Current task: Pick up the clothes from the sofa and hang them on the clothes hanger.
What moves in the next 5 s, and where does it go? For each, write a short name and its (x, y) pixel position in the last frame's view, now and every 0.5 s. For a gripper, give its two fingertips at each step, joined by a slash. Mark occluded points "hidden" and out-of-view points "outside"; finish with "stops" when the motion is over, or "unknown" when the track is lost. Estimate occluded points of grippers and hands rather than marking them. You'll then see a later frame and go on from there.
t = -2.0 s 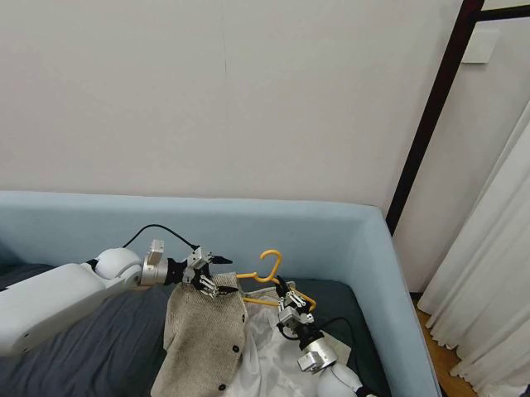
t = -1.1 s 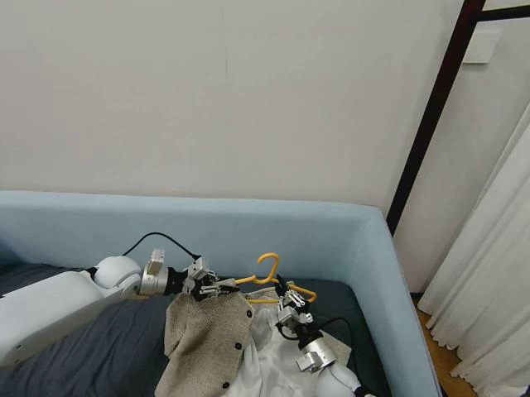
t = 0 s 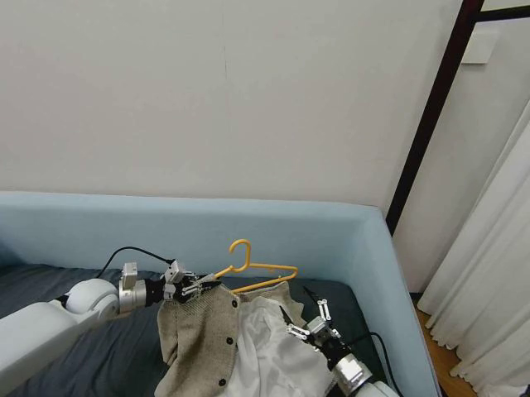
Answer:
yellow clothes hanger: (242, 275) (238, 290) (233, 288) (233, 288) (233, 288) (234, 288) (234, 287) (235, 288) (235, 291) (227, 295) (217, 296)
beige knit jacket: (241, 346) (248, 349) (243, 348) (242, 349) (241, 351) (240, 350) (241, 344) (240, 340) (237, 341) (236, 333) (236, 321)
robot's left gripper: (217, 279)/(218, 281) (212, 296)/(213, 298) (203, 295)/(205, 298) (203, 292)/(204, 295) (205, 296)/(206, 298) (205, 296)/(206, 299) (204, 294)/(205, 297) (205, 294)/(207, 297) (205, 298)/(206, 301) (198, 305)/(199, 308) (188, 300)/(189, 303)
robot's right gripper: (302, 289)/(280, 305) (322, 290)/(301, 305) (312, 296)/(293, 309) (295, 305)/(279, 324) (307, 316)/(293, 330) (301, 325)/(296, 330) (301, 322)/(301, 322) (309, 294)/(309, 294) (304, 315)/(304, 315) (317, 278)/(317, 278) (312, 265)/(312, 265)

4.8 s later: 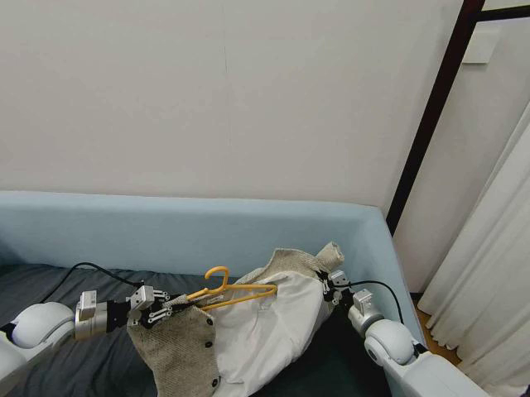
yellow clothes hanger: (219, 297) (214, 294) (229, 291) (232, 266) (234, 243) (229, 232) (229, 228) (233, 234) (240, 247) (251, 264) (262, 279)
beige knit jacket: (237, 324) (234, 317) (238, 315) (237, 306) (237, 297) (235, 288) (234, 285) (234, 291) (234, 301) (238, 315) (248, 331)
robot's left gripper: (189, 299)/(190, 302) (187, 297)/(188, 300) (204, 297)/(205, 300) (215, 275)/(217, 278) (207, 252)/(209, 254) (206, 241)/(208, 243) (197, 234)/(199, 237) (202, 241)/(204, 245) (208, 253)/(210, 257) (223, 272)/(224, 276) (231, 281)/(232, 285)
robot's right gripper: (318, 271)/(318, 271) (305, 257)/(304, 257) (297, 253)/(297, 253) (290, 279)/(290, 279) (287, 295)/(287, 295) (289, 309)/(282, 316) (302, 300)/(279, 319) (312, 268)/(283, 277) (337, 230)/(312, 256) (324, 249)/(311, 284) (314, 263)/(306, 290)

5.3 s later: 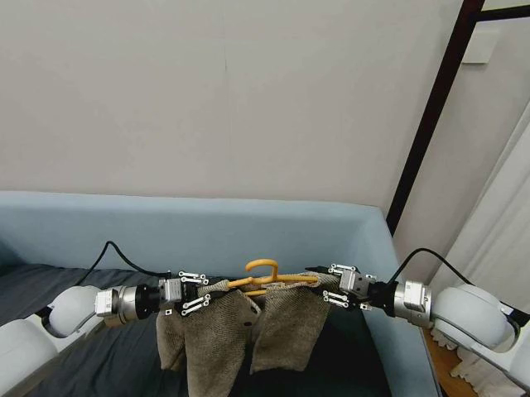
yellow clothes hanger: (264, 282) (262, 275) (268, 270) (283, 242) (293, 215) (294, 209) (292, 208) (294, 211) (298, 215) (296, 215) (304, 213)
beige knit jacket: (248, 330) (249, 327) (259, 317) (277, 299) (295, 274) (298, 273) (297, 278) (300, 280) (305, 283) (303, 284) (309, 282)
robot's left gripper: (233, 282)/(233, 287) (230, 266)/(231, 270) (217, 232)/(229, 256) (201, 209)/(227, 241) (208, 210)/(239, 236) (230, 220)/(261, 239) (248, 224)/(270, 234) (260, 228)/(264, 230) (258, 222)/(258, 222) (266, 237)/(270, 240) (217, 249)/(242, 258)
robot's right gripper: (309, 271)/(305, 284) (307, 283)/(307, 285) (313, 283)/(312, 284) (328, 263)/(327, 265) (336, 242)/(334, 243) (332, 244)/(330, 245) (329, 247)/(327, 247) (331, 249)/(329, 250) (339, 248)/(337, 249) (336, 249)/(335, 250) (341, 251)/(339, 252)

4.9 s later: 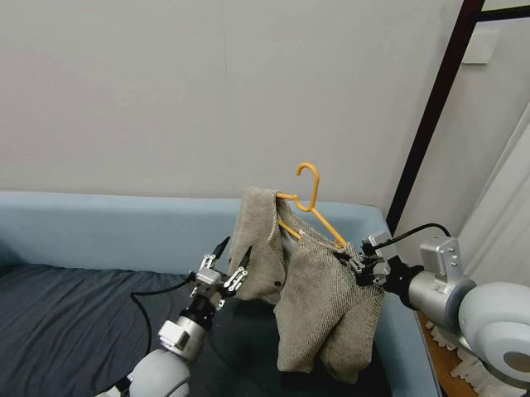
yellow clothes hanger: (301, 213) (314, 210) (319, 210) (368, 188) (428, 169) (472, 165) (517, 161) (514, 127) (500, 85) (500, 54) (499, 47)
beige knit jacket: (307, 283) (317, 281) (320, 282) (359, 272) (405, 263) (439, 261) (472, 259) (468, 223) (456, 180) (457, 154) (453, 153)
robot's left gripper: (232, 238)/(253, 247) (170, 303)/(209, 305) (122, 344)/(165, 338) stops
robot's right gripper: (338, 251)/(336, 252) (350, 244)/(348, 245) (350, 248)/(349, 248) (386, 235)/(384, 235) (463, 208)/(461, 207) (526, 207)/(524, 206) outside (508, 155)/(506, 155) (511, 121)/(508, 121) (523, 90)/(520, 90) (516, 82)/(513, 82)

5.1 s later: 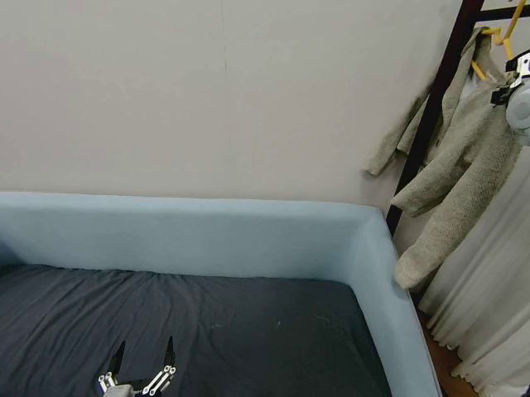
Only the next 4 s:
yellow clothes hanger: (498, 46) (503, 41) (501, 34) (497, 35) (492, 47) (485, 52) (480, 56) stops
beige knit jacket: (452, 153) (458, 151) (444, 160) (439, 170) (441, 173) (436, 162) (434, 153) (444, 150) (450, 149)
robot's right gripper: (514, 85)/(511, 85) (515, 77)/(512, 78) (493, 86)/(491, 86) (479, 89)/(477, 89) (484, 85)/(468, 85) (489, 71)/(446, 74) (429, 142)/(389, 145) (439, 260)/(399, 265) (431, 326)/(390, 331)

